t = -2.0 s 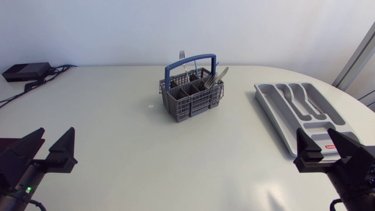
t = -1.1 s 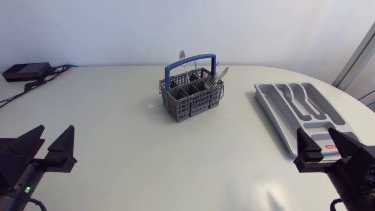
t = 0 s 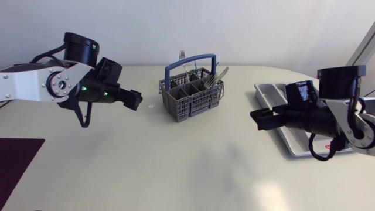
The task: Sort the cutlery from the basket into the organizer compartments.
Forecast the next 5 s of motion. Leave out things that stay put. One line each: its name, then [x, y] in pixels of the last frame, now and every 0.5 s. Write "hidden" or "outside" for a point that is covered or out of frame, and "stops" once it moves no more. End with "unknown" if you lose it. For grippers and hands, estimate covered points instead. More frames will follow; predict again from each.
grey cutlery basket with blue handle: [192, 91] [192, 91] [192, 91] [185, 101] [179, 111] [175, 116] [174, 116] [173, 115] [175, 114] [177, 114] [181, 115]
metal fork: [204, 91] [204, 91] [204, 91] [198, 101] [193, 112] [188, 118] [184, 119] [180, 120] [179, 121] [180, 122] [185, 122]
metal table knife: [215, 83] [215, 83] [215, 83] [211, 92] [206, 102] [202, 109] [199, 112] [196, 115] [200, 118] [201, 119] [205, 119]
robot's left gripper: [130, 97] [158, 83] [170, 77] [161, 94] [130, 101] [130, 126] [140, 120] [140, 112] [144, 107] [141, 112] [130, 109]
robot's right gripper: [265, 112] [247, 101] [238, 106] [238, 102] [241, 107] [223, 100] [215, 100] [211, 117] [213, 124] [230, 112] [217, 124]

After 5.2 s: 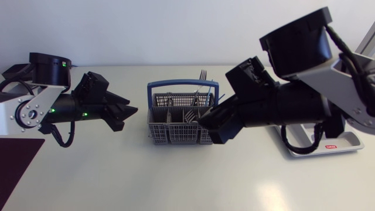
metal fork: [187, 123] [187, 123] [187, 123] [189, 114] [192, 104] [197, 95] [197, 117] [195, 134] [194, 134] [196, 128] [198, 121]
robot's left gripper: [130, 108] [147, 117] [147, 116] [149, 117] [153, 119] [159, 119] [167, 105] [176, 144] [180, 152] [180, 152] [181, 145]
robot's right gripper: [209, 117] [196, 111] [190, 114] [190, 118] [195, 92] [204, 77] [214, 109] [213, 130] [215, 133] [217, 135] [218, 119]

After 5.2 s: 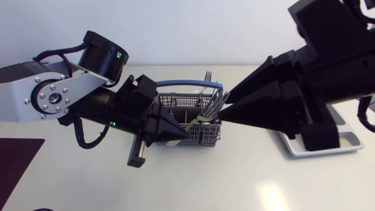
metal fork: [199, 119] [196, 104] [206, 106] [206, 107] [218, 106] [229, 105] [257, 94] [287, 88] [302, 88] [307, 89] [306, 93]
robot's left gripper: [183, 137] [184, 126] [190, 134] [190, 135] [190, 135] [186, 124] [182, 107] [183, 103] [188, 111] [192, 114] [194, 117]
robot's right gripper: [228, 107] [233, 124] [219, 124] [201, 119] [196, 122] [203, 123] [249, 108] [286, 95] [305, 95] [310, 89] [307, 98]

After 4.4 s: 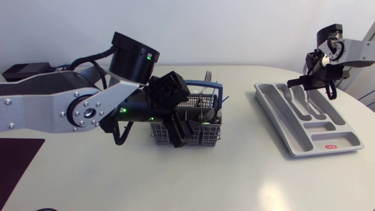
metal fork: [307, 88] [307, 92] [304, 96] [300, 99] [298, 103] [298, 103] hidden hidden hidden hidden hidden
robot's left gripper: [191, 114] [193, 116] [193, 117] [194, 118] [195, 118] [197, 122] [202, 122] [208, 121] stops
robot's right gripper: [309, 89] [309, 96] [305, 98] [301, 103] [310, 83] [284, 100] [272, 113] [268, 117] [267, 119] stops

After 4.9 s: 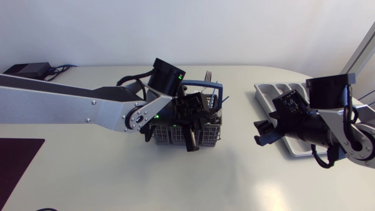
metal table knife: [206, 119] [201, 100] [195, 81] [195, 78] [200, 86] [208, 93] [209, 95] [210, 98] [210, 99] [211, 100] [227, 102]
robot's left gripper: [207, 123] [204, 115] [200, 85] [195, 78] [201, 84] [209, 89] [211, 92] [212, 93] [212, 93] [213, 94] [191, 63]
robot's right gripper: [264, 120] [264, 118] [262, 113] [247, 114] [228, 125] [215, 134] [210, 138] [208, 140] [207, 137] [204, 140] [227, 138]

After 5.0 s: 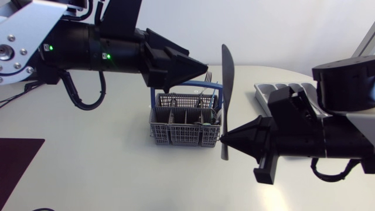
metal table knife: [227, 102] [268, 95] [310, 88] [328, 86] [334, 90] [332, 96] [328, 100] [324, 104] hidden hidden [321, 106]
robot's left gripper: [191, 63] [184, 57] [189, 77] [193, 85] [195, 88] [195, 93] [193, 99] [193, 103] [198, 125] [206, 118] [211, 115]
robot's right gripper: [227, 138] [271, 128] [306, 112] [329, 102] [339, 103] [329, 112] [323, 111] [336, 94] [316, 102] [289, 119] [282, 127]

